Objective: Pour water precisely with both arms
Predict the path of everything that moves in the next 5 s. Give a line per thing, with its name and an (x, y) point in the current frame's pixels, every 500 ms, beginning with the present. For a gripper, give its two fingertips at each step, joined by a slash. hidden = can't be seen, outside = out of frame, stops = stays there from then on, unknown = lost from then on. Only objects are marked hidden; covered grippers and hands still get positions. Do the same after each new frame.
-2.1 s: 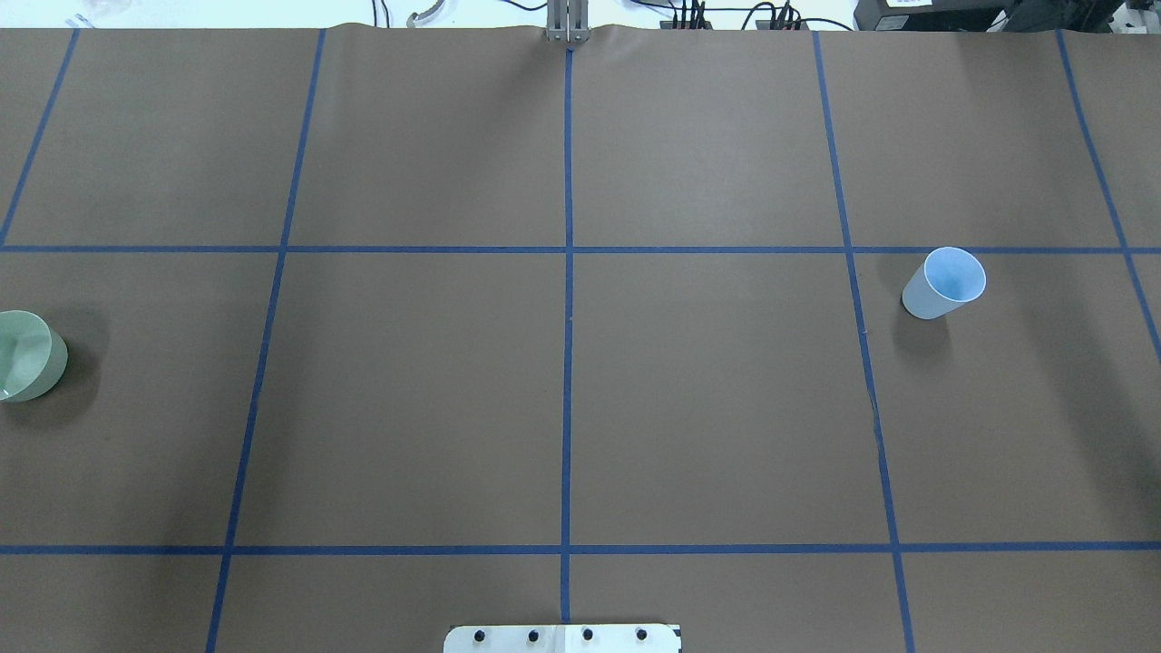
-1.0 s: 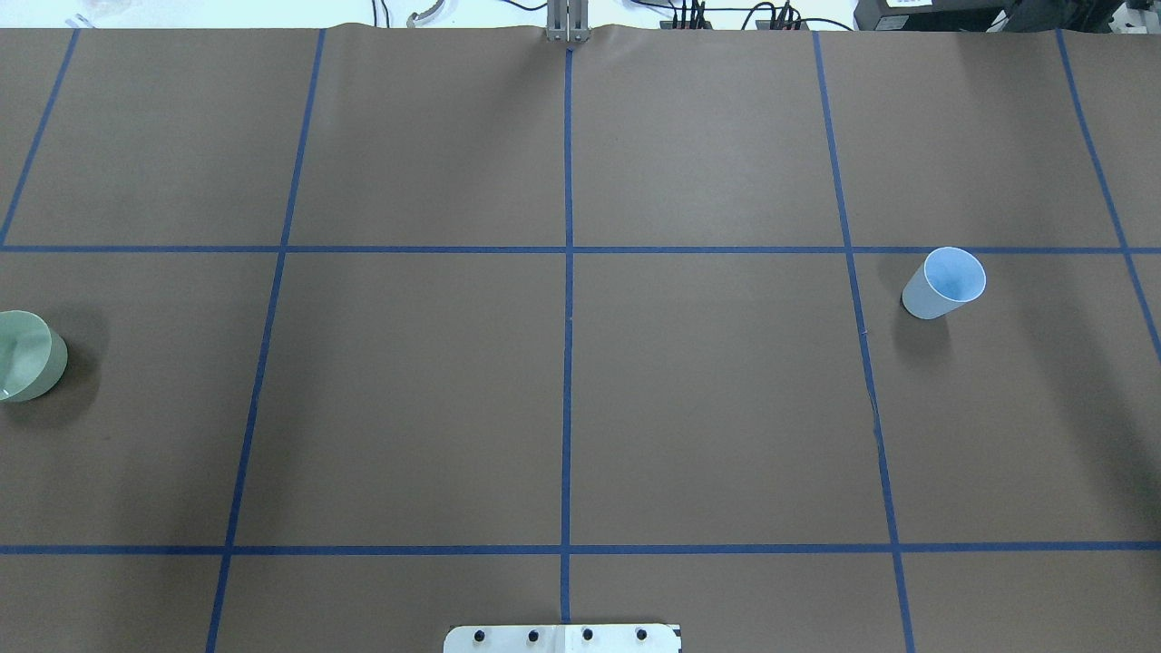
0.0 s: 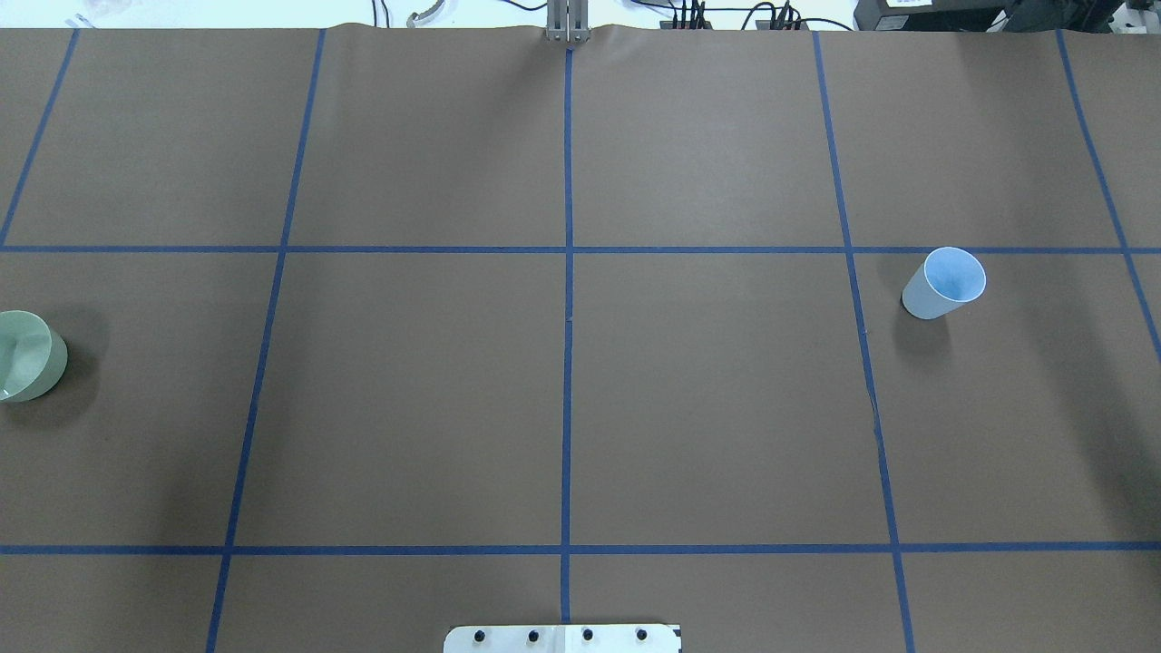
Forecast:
pale green bowl: (24, 355) (24, 355) (24, 355) (30, 351) (43, 342) (62, 328) (210, 253) (403, 247) (467, 276) (531, 305) (570, 323)
robot's left gripper: outside outside outside outside outside (33, 315)/(33, 315) (167, 235)/(168, 235) (389, 244)/(390, 244) (518, 294)/(519, 294) (529, 318)/(532, 318) (501, 290)/(541, 293)

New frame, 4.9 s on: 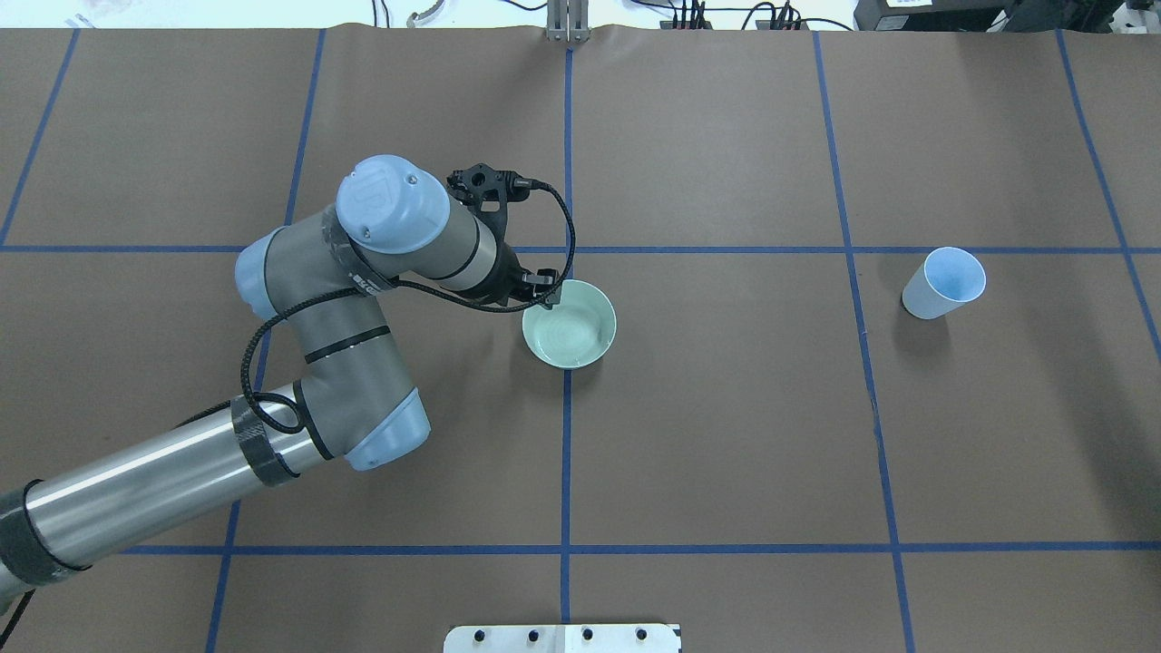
light blue cup: (943, 283) (943, 283) (943, 283) (943, 283) (943, 283) (943, 283) (943, 283) (943, 283) (955, 283) (971, 273) (980, 252)
robot's left gripper: (510, 298)/(545, 301) (353, 238)/(422, 255) (132, 186)/(200, 218) outside outside outside stops
robot's right gripper: outside outside (1055, 214)/(1126, 226) (922, 249)/(997, 269) (899, 278)/(975, 299) (894, 297)/(965, 323) (892, 292)/(960, 319) (897, 289)/(964, 315) (920, 277)/(987, 304) (948, 261)/(1000, 283) (960, 238)/(1014, 258)

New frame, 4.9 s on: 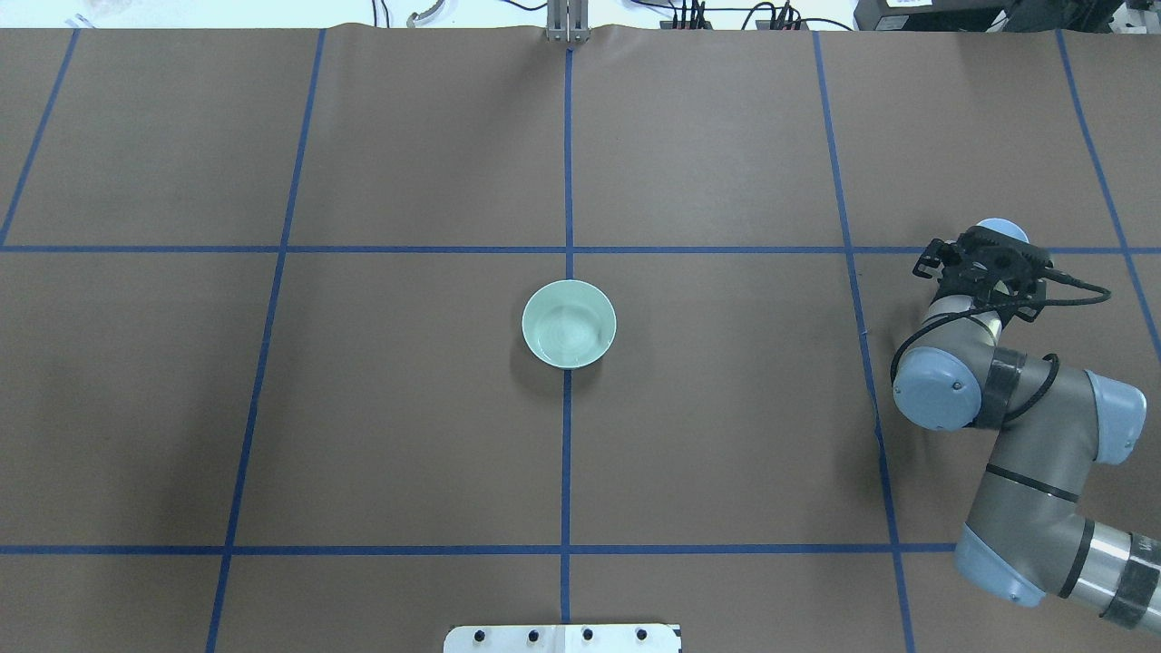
light blue cup: (987, 256) (933, 225) (862, 219) (782, 227) (699, 261) (650, 300) (636, 319) (635, 328) (635, 338) (623, 343) (611, 341)
robot's right gripper: (960, 242)/(1014, 263) (907, 210)/(962, 223) (826, 213)/(882, 209) (756, 243)/(800, 212) (680, 281)/(714, 240) (628, 314)/(659, 271) (611, 333)/(642, 290) (611, 339)/(644, 296) (611, 348)/(645, 306) (597, 352)/(632, 310) (589, 354)/(626, 312)

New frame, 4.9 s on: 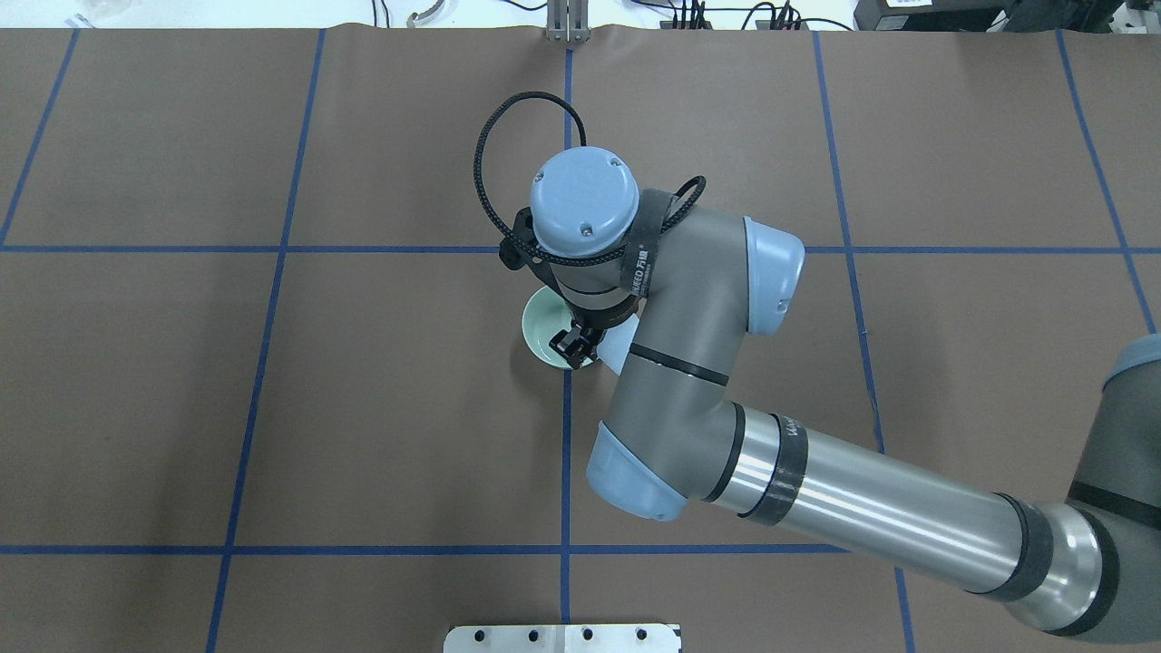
light blue cup: (611, 341) hidden hidden hidden (592, 331) (584, 321) (610, 289) (693, 202) (803, 145) (915, 126) (1032, 142)
robot's left gripper: outside outside outside outside outside outside outside outside outside (89, 147)/(149, 150) (268, 189)/(337, 190)
robot's right gripper: (590, 354)/(627, 312) (592, 358)/(631, 316) (573, 355)/(612, 313) (571, 357)/(612, 315) (567, 356)/(609, 312) (560, 349)/(603, 306) (570, 306)/(617, 268) (652, 206)/(705, 173) (758, 124)/(813, 99) (874, 109)/(930, 93) (995, 142)/(1049, 127)

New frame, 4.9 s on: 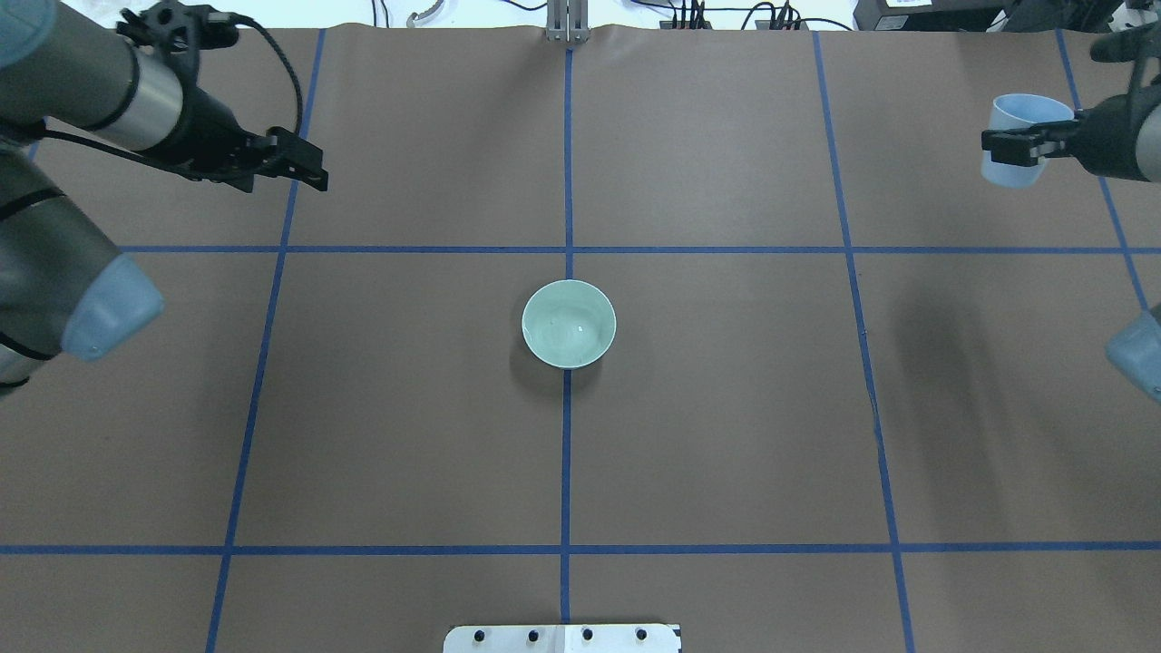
light blue cup: (1023, 140) (1101, 156) (1081, 181) (1051, 212) (1032, 251) (1026, 267) stops
robot's left gripper: (253, 185)/(321, 185) (353, 244)/(423, 246) (411, 274)/(483, 273) (419, 277)/(492, 276) (421, 280)/(494, 279) (421, 280)/(494, 280) (422, 280)/(495, 279) (432, 301)/(505, 295) (459, 338)/(529, 329) (484, 340)/(549, 328) (492, 336)/(550, 325)
robot's right gripper: (981, 139)/(1036, 124) (1066, 154)/(1117, 144) (1063, 157)/(1115, 151) (1017, 211)/(1067, 203) (1001, 244)/(1050, 237) (994, 254)/(1062, 247) (997, 241)/(1064, 234) (1031, 212)/(1094, 206) (1098, 185)/outside outside outside

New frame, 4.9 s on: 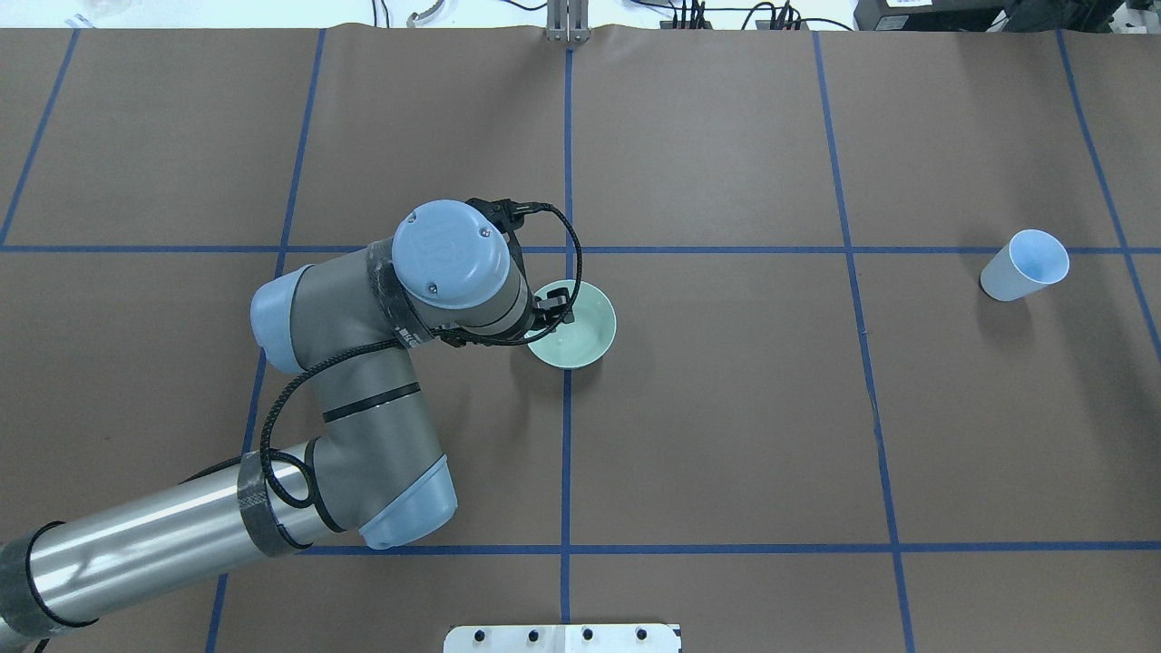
pale green bowl: (570, 323) (570, 323) (571, 321) (573, 319) (586, 308) (565, 283) (435, 278) (300, 293) (192, 306) (165, 309) (161, 310)
robot's left gripper: (491, 337)/(550, 325) (497, 325)/(544, 315) (508, 320)/(539, 314) (522, 319)/(539, 316) (542, 314)/(544, 314) (523, 285)/(524, 284) (396, 274)/(397, 274) (250, 283)/(251, 283) (154, 292)/(155, 293) (129, 293)/(130, 293) (122, 291)/(134, 295)

